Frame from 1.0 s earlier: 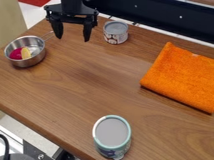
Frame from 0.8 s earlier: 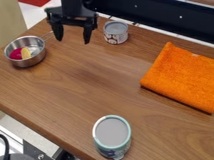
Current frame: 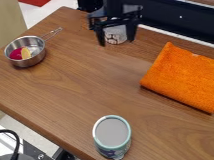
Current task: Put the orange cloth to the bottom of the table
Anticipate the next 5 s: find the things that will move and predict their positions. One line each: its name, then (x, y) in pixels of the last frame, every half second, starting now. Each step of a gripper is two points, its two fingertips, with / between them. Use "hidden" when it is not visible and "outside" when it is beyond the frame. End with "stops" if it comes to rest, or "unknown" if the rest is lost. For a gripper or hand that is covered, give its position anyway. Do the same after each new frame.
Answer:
orange cloth: (188, 76) (188, 76) (188, 76) (188, 76) (187, 76) (186, 76) (173, 77) (153, 77) (137, 76) (126, 75) (111, 75)
black robot gripper: (102, 46)/(131, 42) (137, 55)/(163, 49) (160, 61)/(181, 54) (183, 68)/(190, 66) (178, 73)/(183, 71) (174, 78)/(177, 77) (160, 79)/(164, 78) (138, 76)/(142, 76) (122, 75)/(125, 75) (111, 74)/(115, 74) (95, 75)/(99, 75)

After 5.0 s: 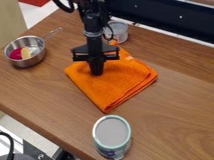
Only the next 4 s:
orange cloth: (111, 75) (101, 77) (94, 80) (82, 84) (74, 87) (71, 89) stops
black robot gripper: (95, 75)/(99, 75) (86, 77)/(90, 76) (78, 81)/(82, 80) (66, 86)/(70, 85) (57, 89)/(61, 89) (55, 88)/(59, 87) (55, 80)/(60, 78) (57, 69)/(65, 68) (65, 60)/(83, 57)

